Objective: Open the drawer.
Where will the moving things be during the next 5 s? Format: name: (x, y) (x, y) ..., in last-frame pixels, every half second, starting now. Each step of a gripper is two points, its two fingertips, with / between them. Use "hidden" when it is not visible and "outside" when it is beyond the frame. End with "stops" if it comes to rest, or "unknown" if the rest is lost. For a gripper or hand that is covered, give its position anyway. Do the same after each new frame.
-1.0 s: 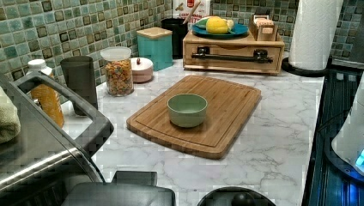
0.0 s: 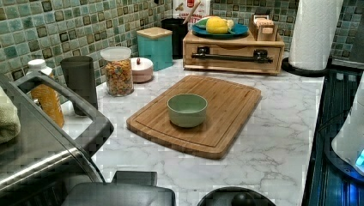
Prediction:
robot gripper: outside (178, 14)/(191, 8) (192, 23)/(203, 14) (206, 32)/(214, 21) (212, 44)/(218, 31) (221, 56)/(225, 43) (225, 58)/(228, 46) (221, 66)/(224, 53) (224, 73)/(226, 59) (227, 75)/(228, 66) (224, 81)/(225, 74)

